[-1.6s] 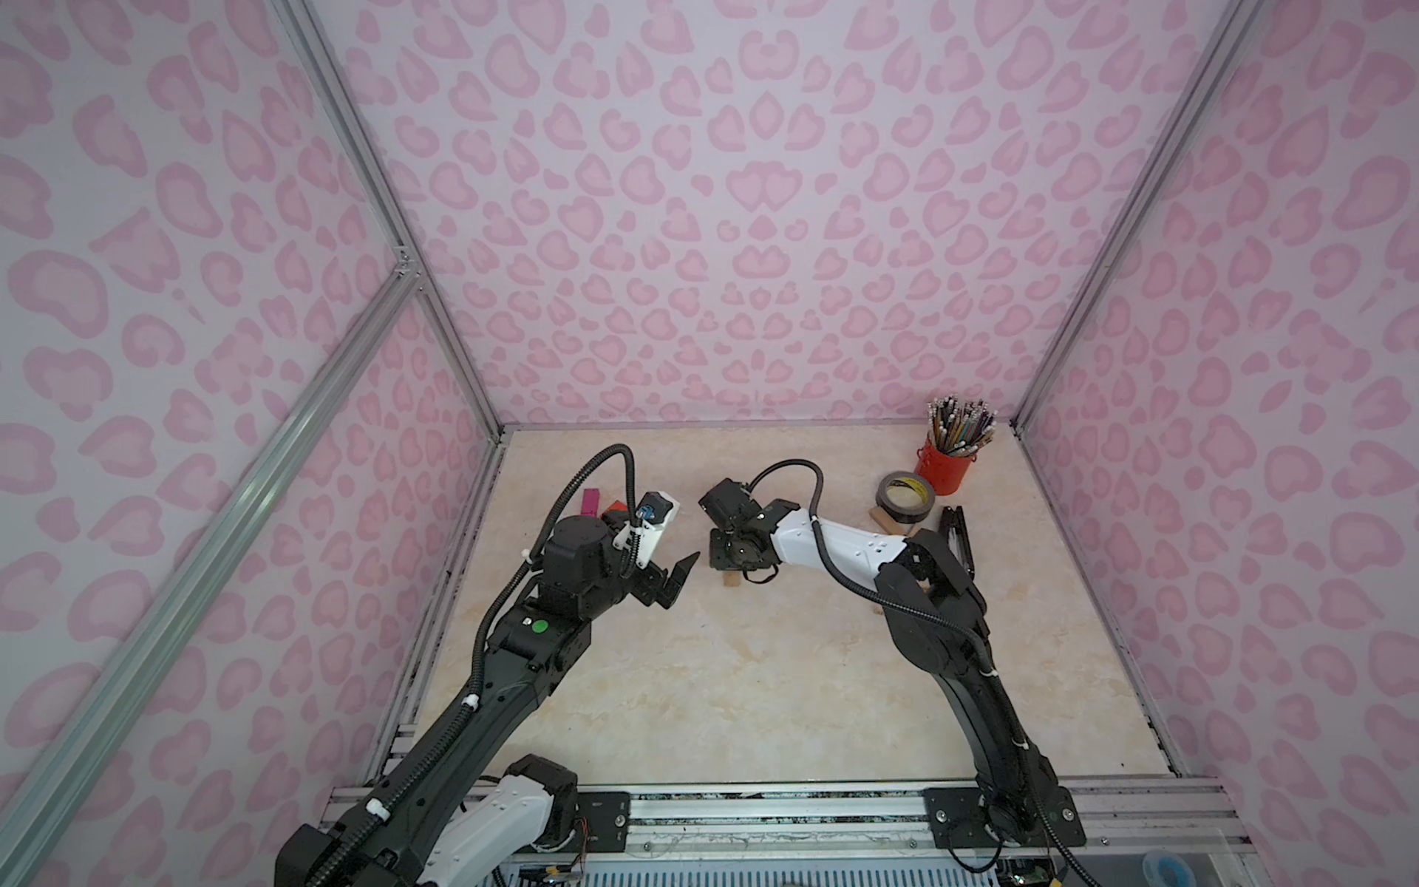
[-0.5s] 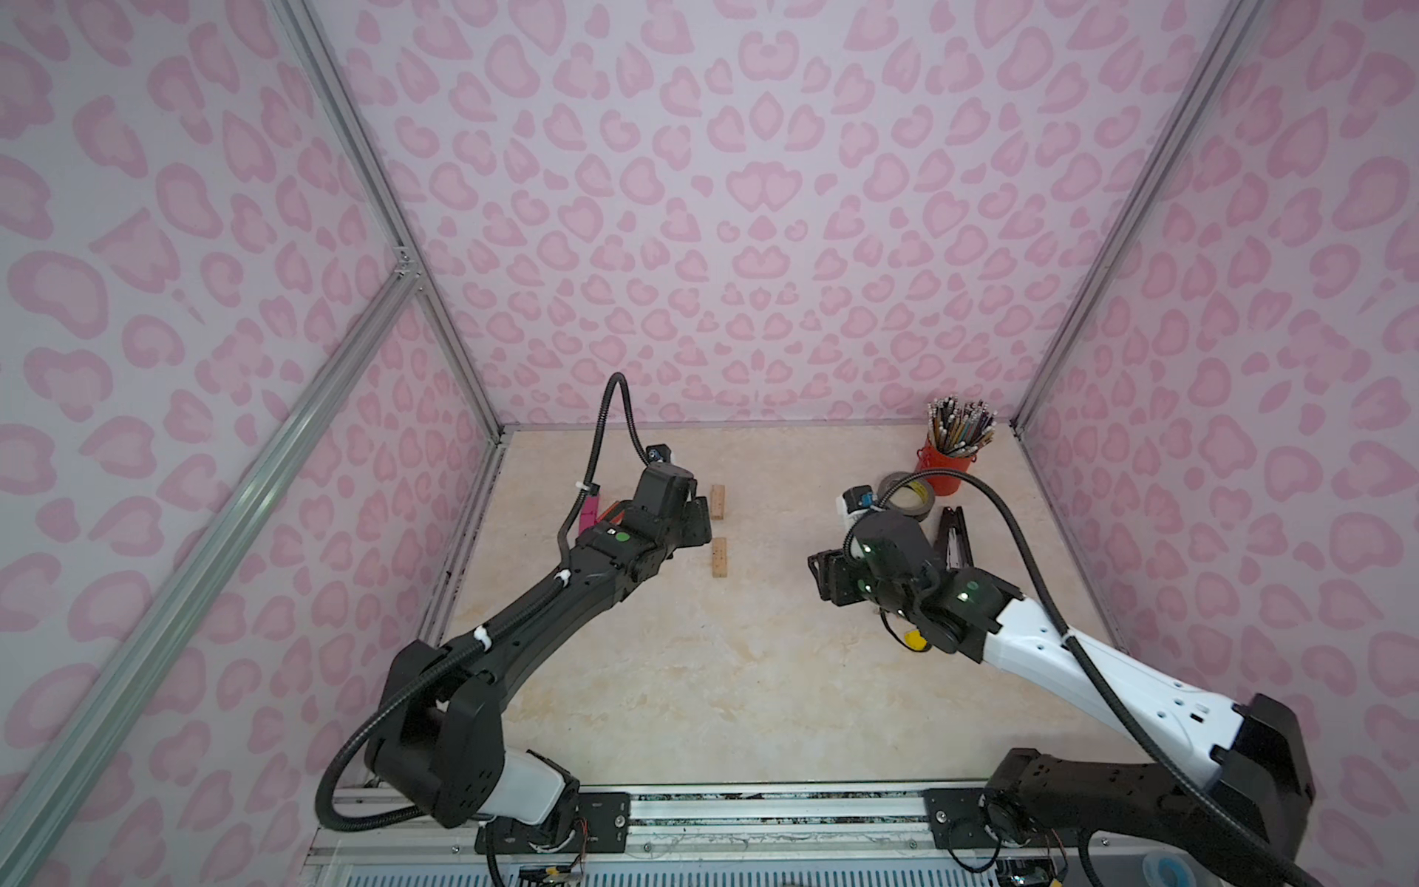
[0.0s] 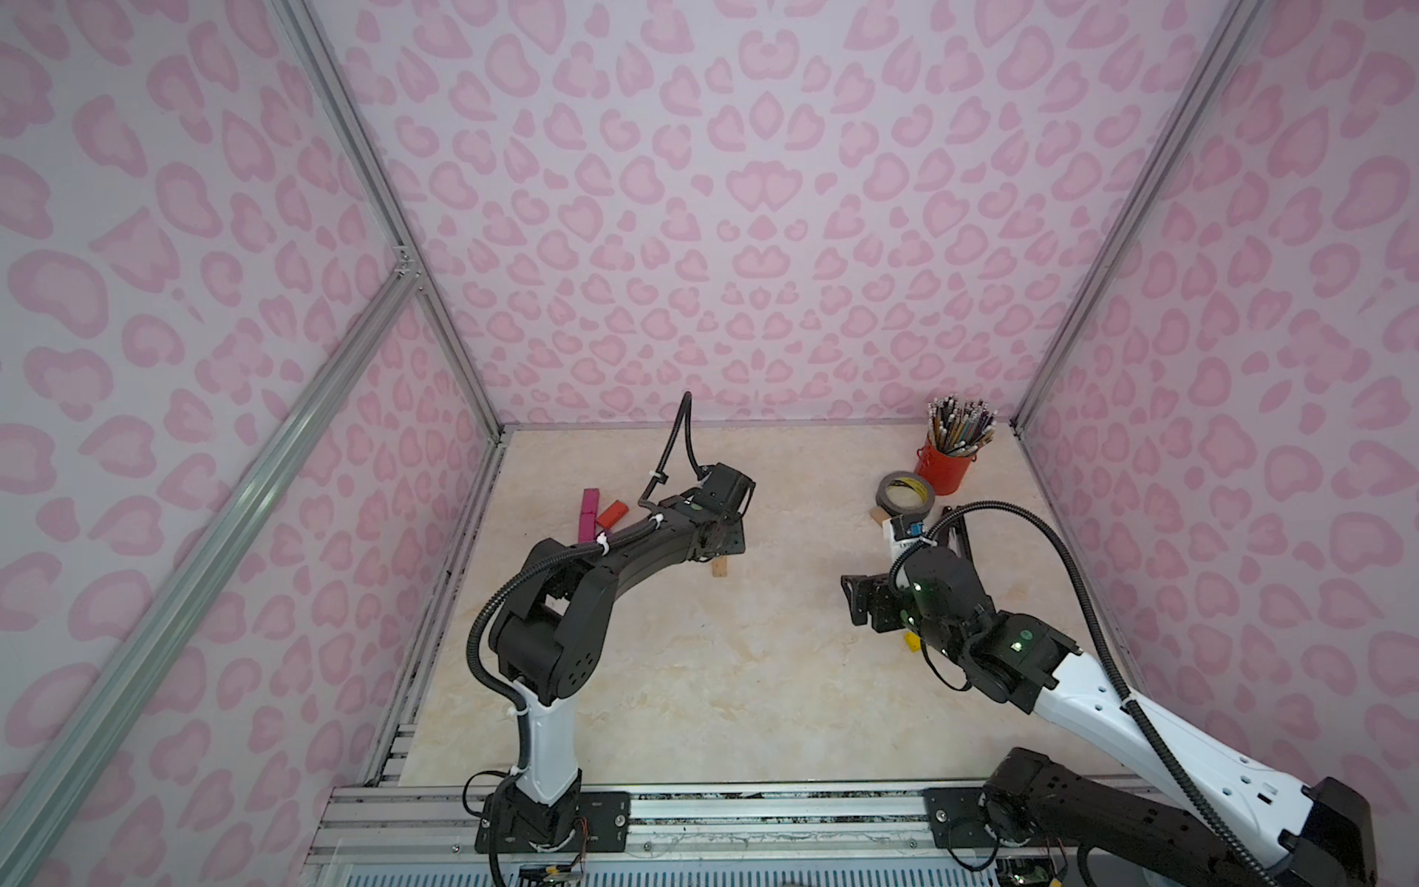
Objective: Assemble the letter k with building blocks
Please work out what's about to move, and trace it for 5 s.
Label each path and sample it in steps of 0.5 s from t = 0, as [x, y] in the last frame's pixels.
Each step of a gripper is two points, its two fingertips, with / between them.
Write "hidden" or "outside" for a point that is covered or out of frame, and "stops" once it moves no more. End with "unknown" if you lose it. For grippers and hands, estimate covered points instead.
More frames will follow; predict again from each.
robot's left gripper: [706, 540]/[734, 538] [712, 546]/[733, 545] [717, 547]/[729, 546] [716, 535]/[727, 534] [713, 529]/[725, 529] [714, 527]/[725, 527] [713, 527]/[725, 527] [709, 526]/[725, 526] [710, 524]/[732, 523] [719, 496]/[751, 496] [712, 525]/[757, 561]
robot's right gripper: [843, 580]/[896, 571] [844, 580]/[896, 572] [844, 579]/[897, 572] [843, 578]/[896, 571] [843, 577]/[896, 571] [843, 577]/[896, 571] [843, 577]/[896, 571] [843, 577]/[896, 571] [843, 577]/[896, 572] [882, 569]/[928, 575] [880, 587]/[903, 590]

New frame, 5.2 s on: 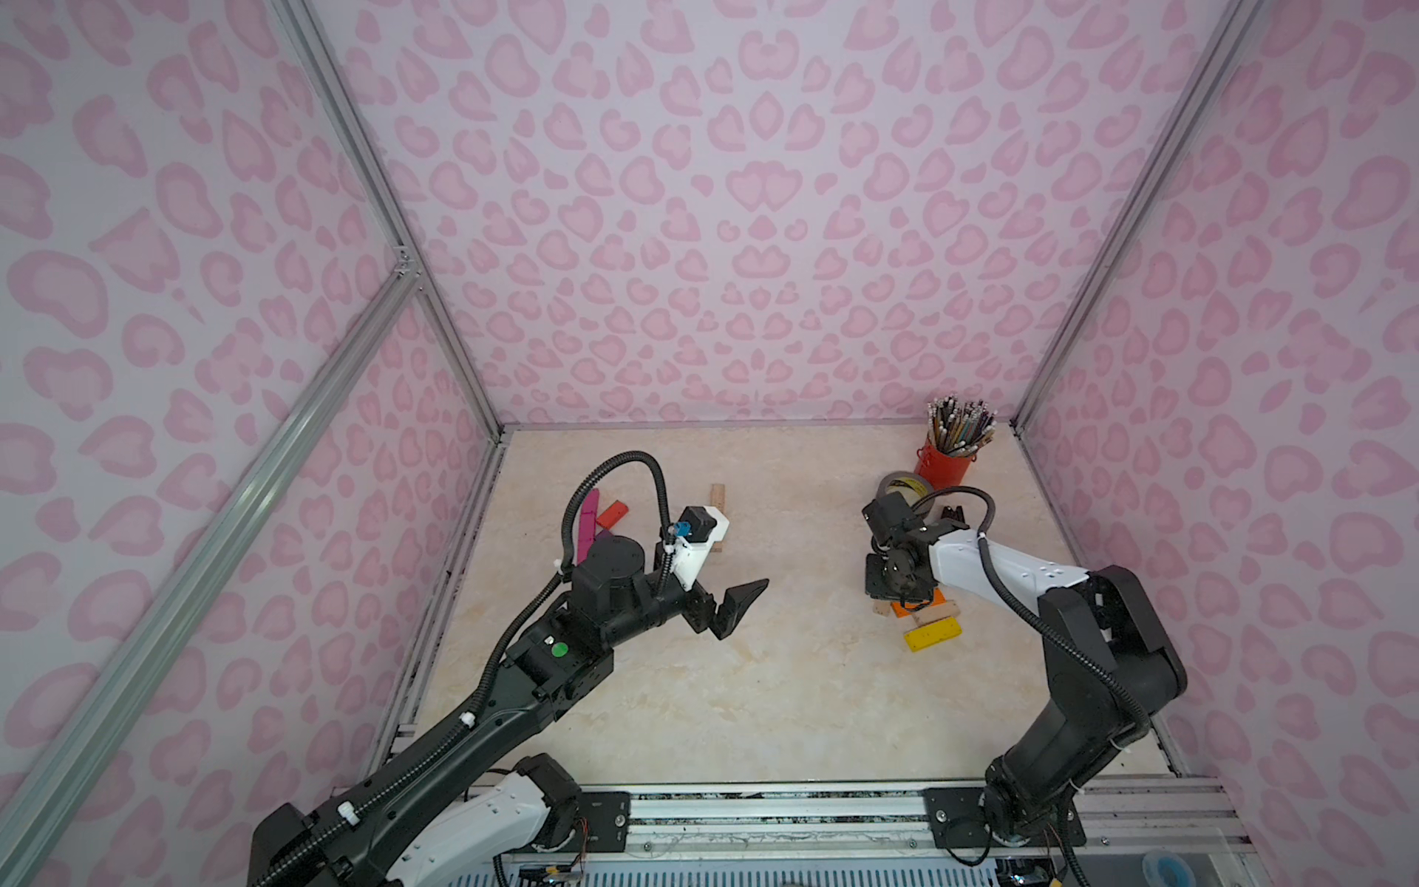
plain wooden block: [894, 599] [894, 599] [887, 603] hidden hidden hidden [714, 583] stops
robot's left gripper: [716, 533]/[757, 580] [716, 536]/[755, 586] [709, 534]/[751, 582] [628, 516]/[681, 528] [594, 541]/[639, 538] [574, 548]/[615, 536] [654, 533]/[688, 527] [696, 547]/[727, 547] [705, 570]/[728, 571] stops
robot's right gripper: [878, 588]/[899, 590] [877, 592]/[894, 594] [871, 597]/[884, 599] [785, 583]/[798, 583] [708, 581]/[720, 582] [705, 569]/[723, 571] [766, 551]/[797, 550] [816, 574]/[866, 568] stops

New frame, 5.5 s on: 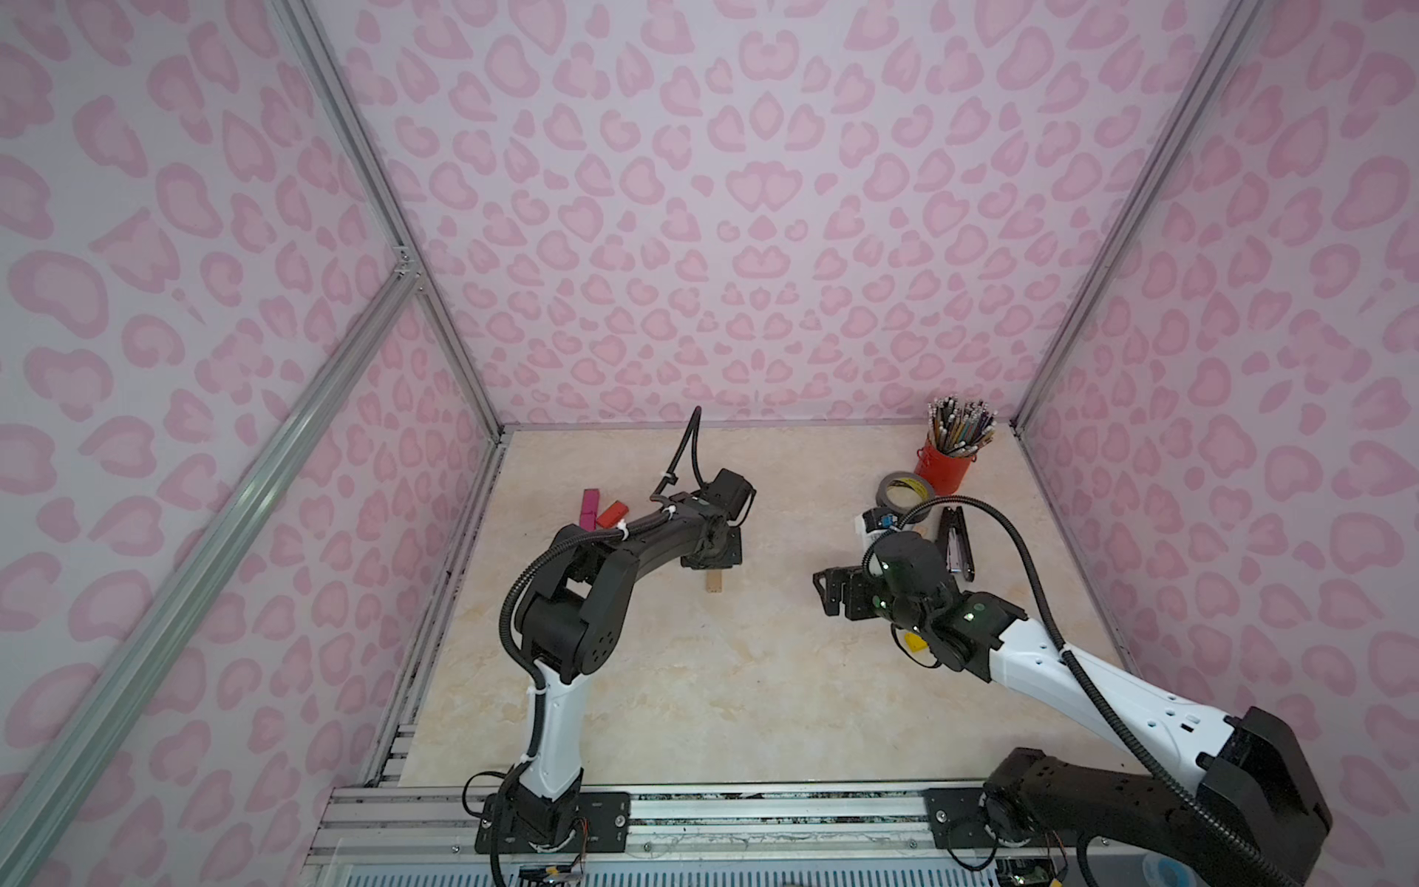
robot's left gripper: [710, 560]/[722, 559] [711, 554]/[723, 554] [710, 553]/[724, 553] [708, 558]/[724, 557] [713, 556]/[727, 556] [710, 557]/[725, 557] [707, 557]/[728, 557] [705, 521]/[739, 519] [700, 502]/[741, 523] [683, 519]/[723, 559] [677, 520]/[716, 561]
robot's right gripper: [815, 577]/[866, 573] [816, 578]/[866, 573] [816, 578]/[866, 573] [815, 578]/[866, 573] [816, 578]/[866, 573] [816, 577]/[866, 573] [816, 577]/[866, 573] [848, 564]/[900, 568] [894, 573]/[922, 579] [897, 576]/[915, 580] [892, 579]/[904, 582]

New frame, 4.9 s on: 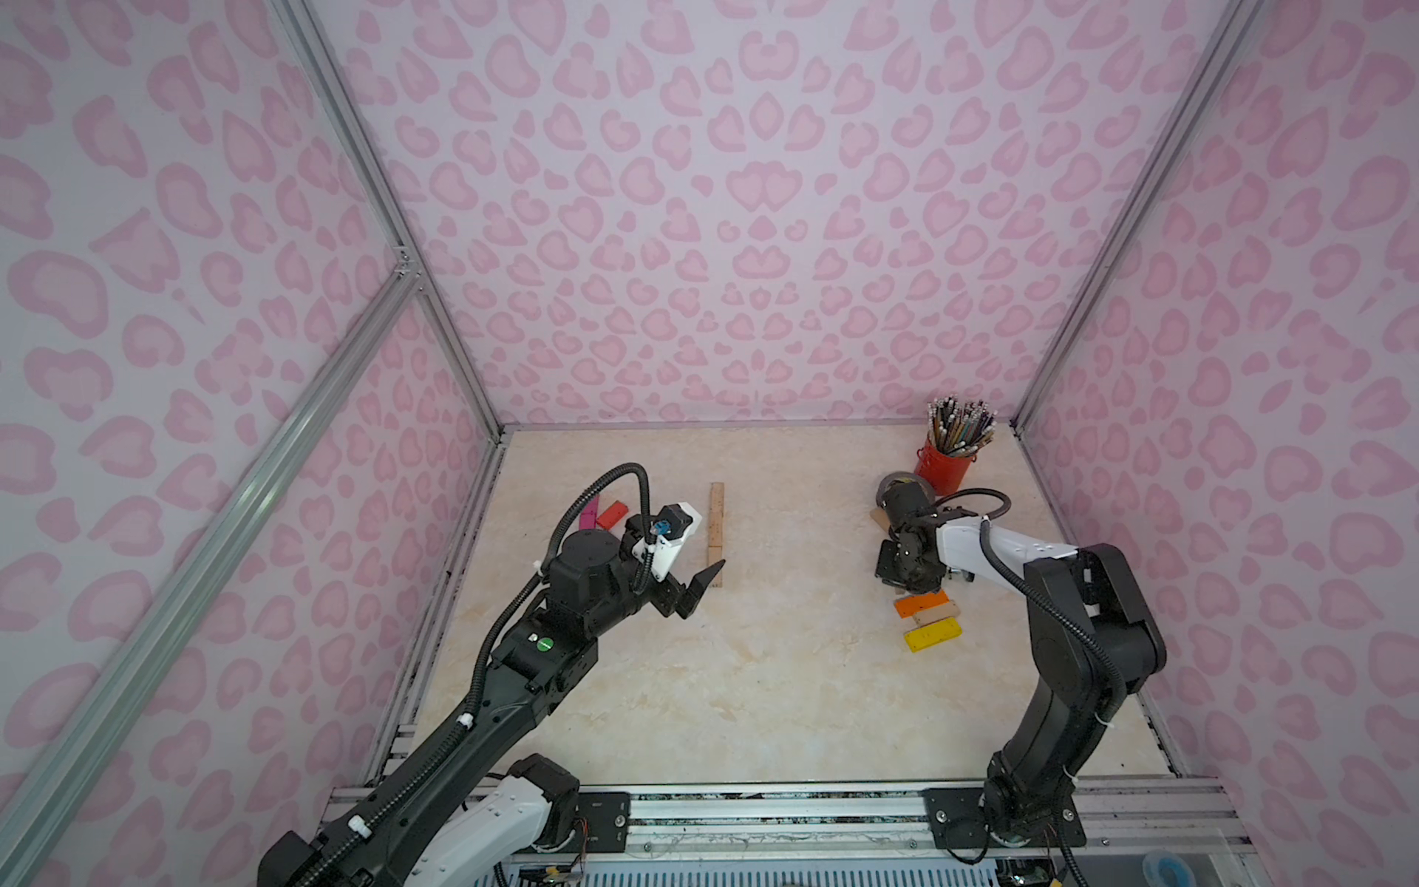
robot's right gripper: [891, 578]/[905, 582] [867, 557]/[874, 560] [756, 517]/[761, 521] [743, 512]/[750, 521] [755, 510]/[767, 523] [758, 504]/[774, 515] [748, 511]/[768, 517] stops

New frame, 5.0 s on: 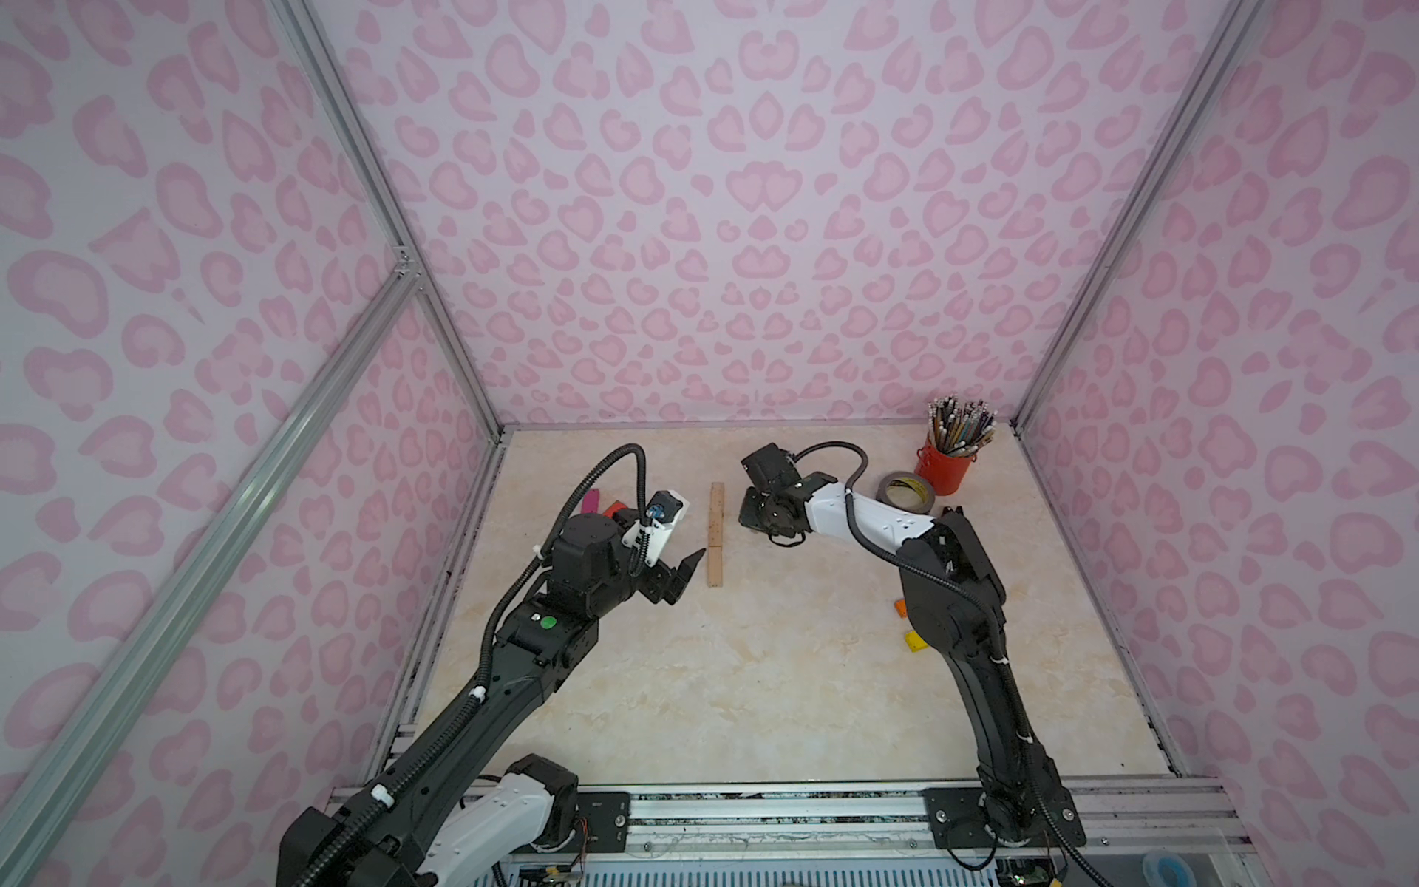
robot's left gripper: [657, 515]/[698, 550] [658, 516]/[698, 551] [729, 488]/[764, 496] [777, 493]/[803, 503] [767, 513]/[785, 523] [768, 520]/[778, 526] [747, 513]/[758, 520] [741, 514]/[753, 522] stops
robot's right gripper: [754, 516]/[760, 518] [760, 518]/[772, 530] [824, 514]/[853, 531] [866, 578]/[919, 572] stops

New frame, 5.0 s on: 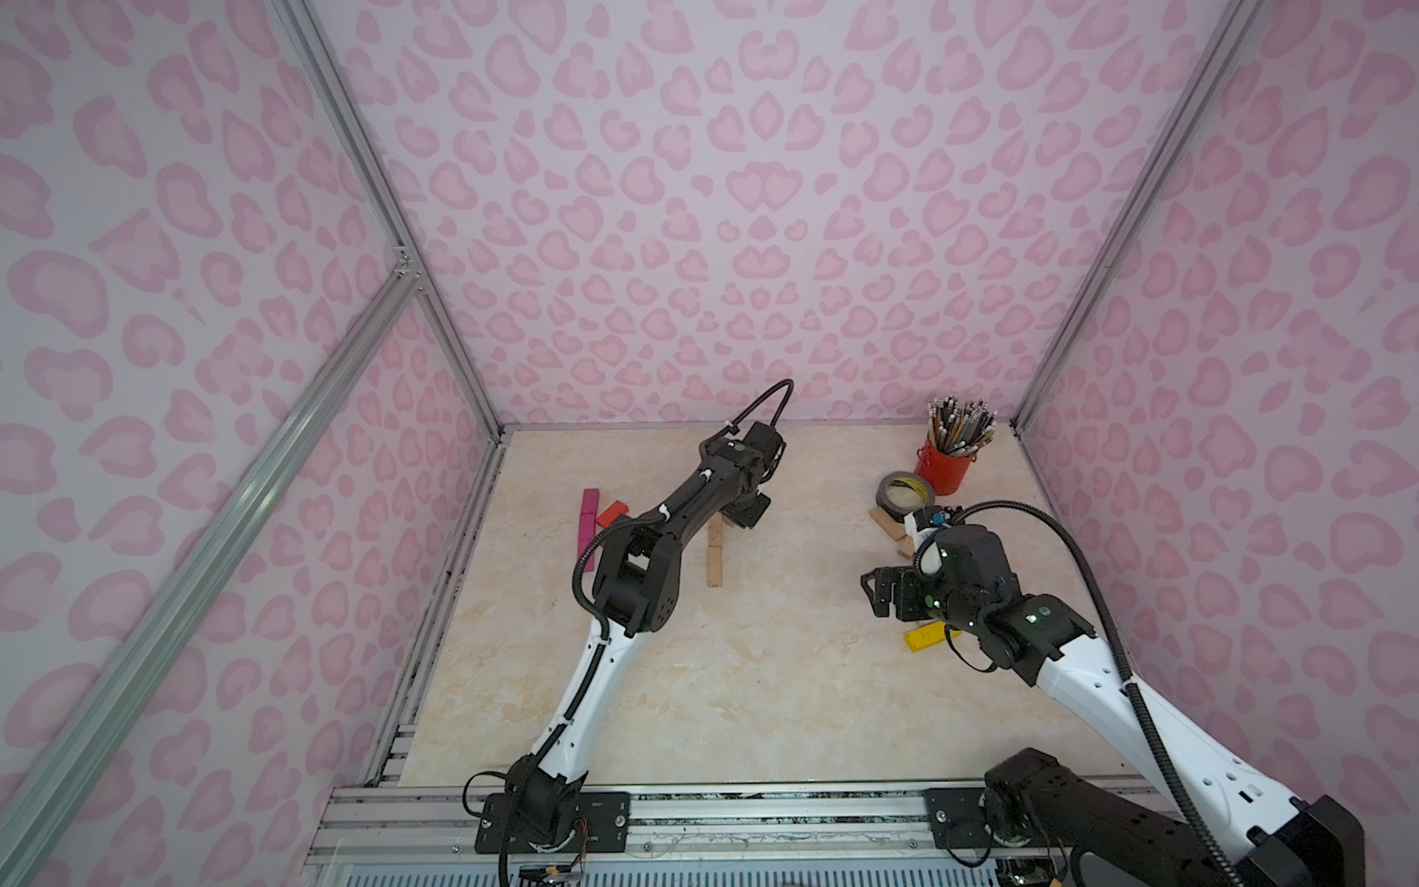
robot's left gripper: [732, 512]/[745, 520] [732, 511]/[745, 521] [748, 495]/[767, 504] [739, 466]/[765, 476] [738, 488]/[764, 501] [738, 504]/[760, 516] [735, 507]/[756, 519] [730, 506]/[749, 518] [728, 505]/[746, 517] [727, 502]/[746, 514] [735, 487]/[761, 500]
robot's right gripper: [862, 580]/[915, 576] [862, 580]/[915, 576] [888, 567]/[943, 571] stops

